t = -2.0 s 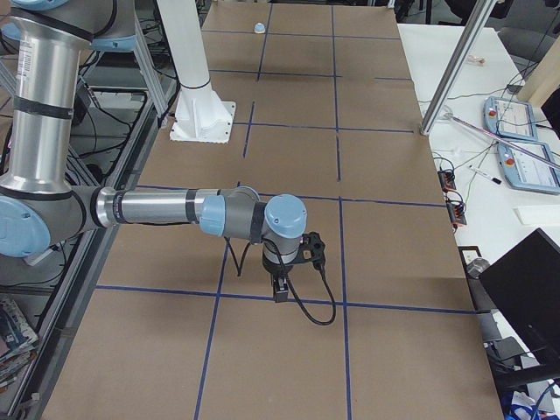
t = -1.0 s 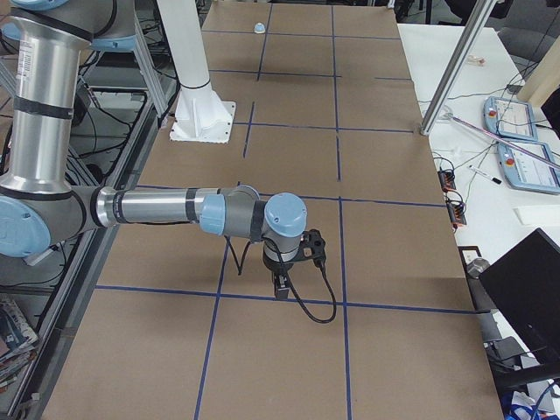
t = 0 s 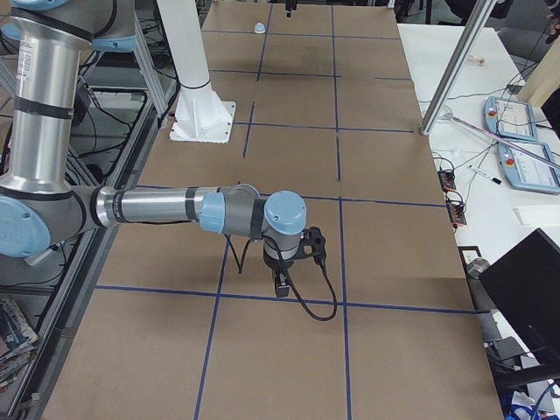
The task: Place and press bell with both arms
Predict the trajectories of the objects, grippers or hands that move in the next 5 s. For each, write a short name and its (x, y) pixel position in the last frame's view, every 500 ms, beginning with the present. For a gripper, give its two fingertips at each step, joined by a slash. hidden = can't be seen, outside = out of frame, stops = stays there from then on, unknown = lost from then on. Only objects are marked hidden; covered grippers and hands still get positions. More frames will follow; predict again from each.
small blue and white bell: (260, 28) (260, 28) (260, 28) (261, 28) (263, 28) (265, 29) (272, 32) (285, 40) (296, 49) (304, 73) (311, 96)
robot's left gripper: (294, 9)/(288, 16) (276, 19)/(270, 26) (268, 23)/(261, 30) (264, 24)/(257, 30) (263, 25)/(256, 31) (264, 27)/(259, 32) (274, 28)/(270, 32) (286, 35)/(284, 40) (296, 50)/(295, 54) (300, 70)/(301, 75) (309, 95)/(311, 102)

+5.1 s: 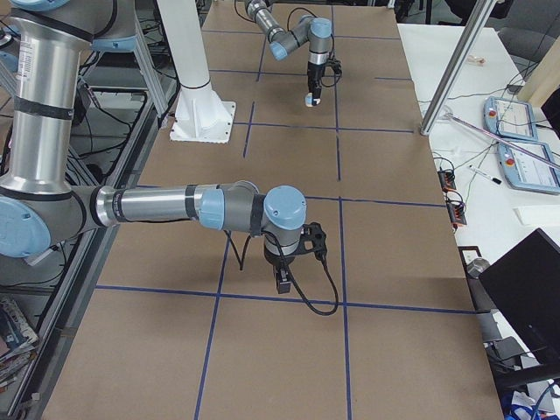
small blue and white bell: (312, 100) (322, 108) (332, 117) (341, 124) (342, 126) stops
robot's left gripper: (311, 99)/(314, 105) (325, 115)/(329, 123) (334, 118)/(338, 126) (338, 118)/(343, 127) (340, 116)/(345, 126) (342, 104)/(347, 114) (332, 77)/(334, 88) (322, 33)/(320, 42) (315, 0)/(311, 9) outside outside
robot's right gripper: (275, 257)/(281, 287) (275, 257)/(281, 287) (275, 257)/(281, 287) (275, 257)/(281, 287) (276, 257)/(281, 287) (276, 256)/(282, 286) (279, 248)/(285, 278) (295, 229)/(305, 257) (311, 199)/(322, 224) (319, 155)/(328, 175) (320, 125)/(326, 141)

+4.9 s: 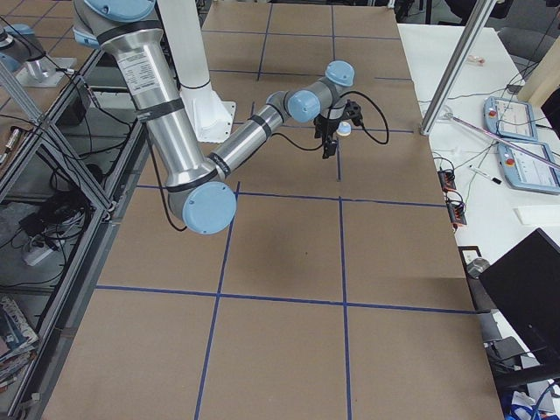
robot's right gripper: (319, 128)/(325, 145) (336, 117)/(338, 128) (346, 121)/(346, 121) (346, 121)/(346, 121) (346, 122)/(346, 122) (346, 123)/(346, 123) (344, 124)/(344, 124) (347, 115)/(347, 115) (352, 109)/(352, 111) (360, 115)/(363, 128) (354, 152)/(363, 169)

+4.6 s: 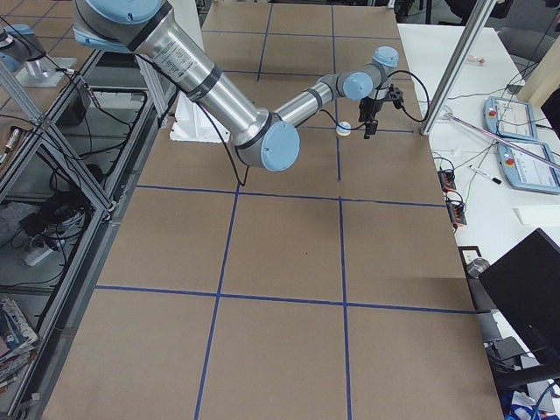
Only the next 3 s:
robot's right gripper: (361, 123)/(365, 138) (349, 165)/(359, 183) (330, 217)/(344, 239) (303, 258)/(309, 287) (286, 270)/(290, 301) (282, 271)/(285, 302) (280, 271)/(282, 302)

